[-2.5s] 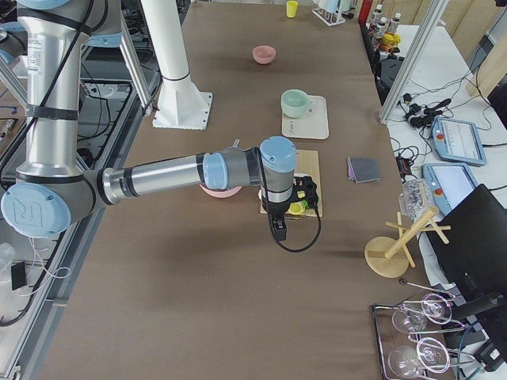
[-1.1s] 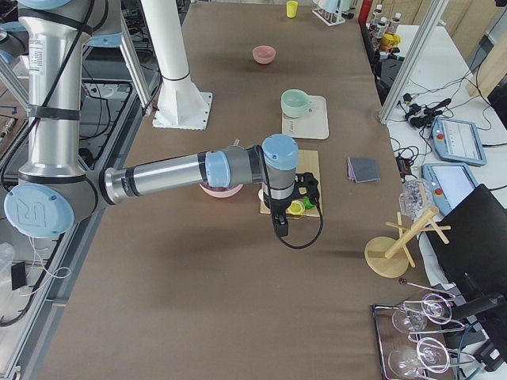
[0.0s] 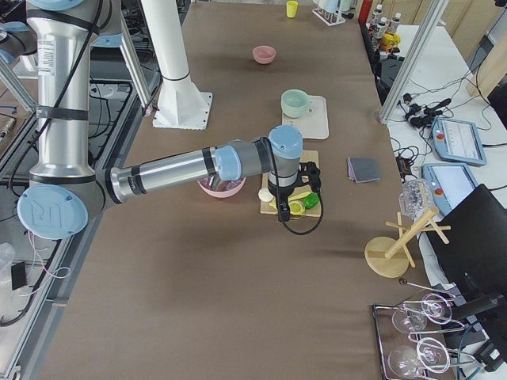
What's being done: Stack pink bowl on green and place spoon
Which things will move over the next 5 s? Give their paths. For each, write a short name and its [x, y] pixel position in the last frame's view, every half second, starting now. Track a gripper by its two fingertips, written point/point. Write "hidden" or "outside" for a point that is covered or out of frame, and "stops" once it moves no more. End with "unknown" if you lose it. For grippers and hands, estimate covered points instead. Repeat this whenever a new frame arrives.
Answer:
small pink bowl: [264, 55] [264, 55] [264, 55] [264, 55] [266, 56] [279, 62] [291, 68] [298, 75] [297, 83] [296, 91] [295, 96]
left gripper: outside outside [268, 27]/[268, 23] [265, 40]/[266, 37] [265, 52]/[266, 49] [277, 57]/[278, 54] [289, 63]/[289, 60] [295, 69]/[295, 67] [294, 78]/[294, 75] [293, 86]/[293, 83] [291, 87]/[291, 85]
right gripper: [284, 222]/[284, 215] [286, 203]/[286, 197] [287, 185]/[287, 180] [286, 179]/[286, 173] [287, 174]/[287, 168] [292, 176]/[292, 170] [297, 178]/[297, 172] [300, 179]/[300, 174] [299, 179]/[299, 175] [299, 180]/[299, 175] [299, 170]/[299, 166]

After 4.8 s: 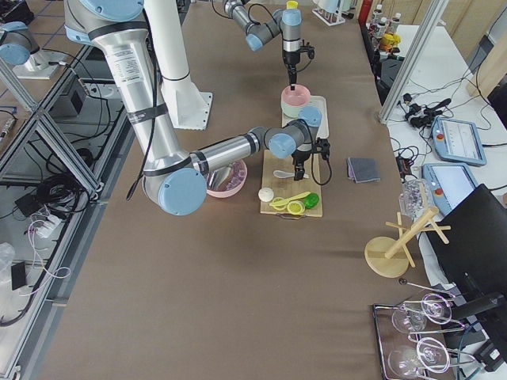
white spoon: [288, 174] [290, 154] [293, 133] [295, 112] [297, 101] [298, 99] [299, 101] stops
left gripper: [292, 90]/[292, 88] [288, 83]/[289, 80] [284, 76]/[285, 73] [280, 69]/[281, 66] [279, 62]/[279, 59] [279, 53]/[280, 50] [282, 41]/[283, 39] [282, 30]/[283, 28] [275, 24]/[275, 21] [267, 17]/[268, 14] [270, 17]/[270, 14]
right gripper: [299, 180]/[299, 176] [300, 158]/[300, 154] [301, 135]/[301, 132] [302, 113]/[303, 110] [304, 100]/[305, 97] [308, 127]/[309, 123] [313, 177]/[313, 172] [316, 223]/[316, 217] [310, 254]/[310, 247] [305, 284]/[305, 277] [305, 282]/[305, 275]

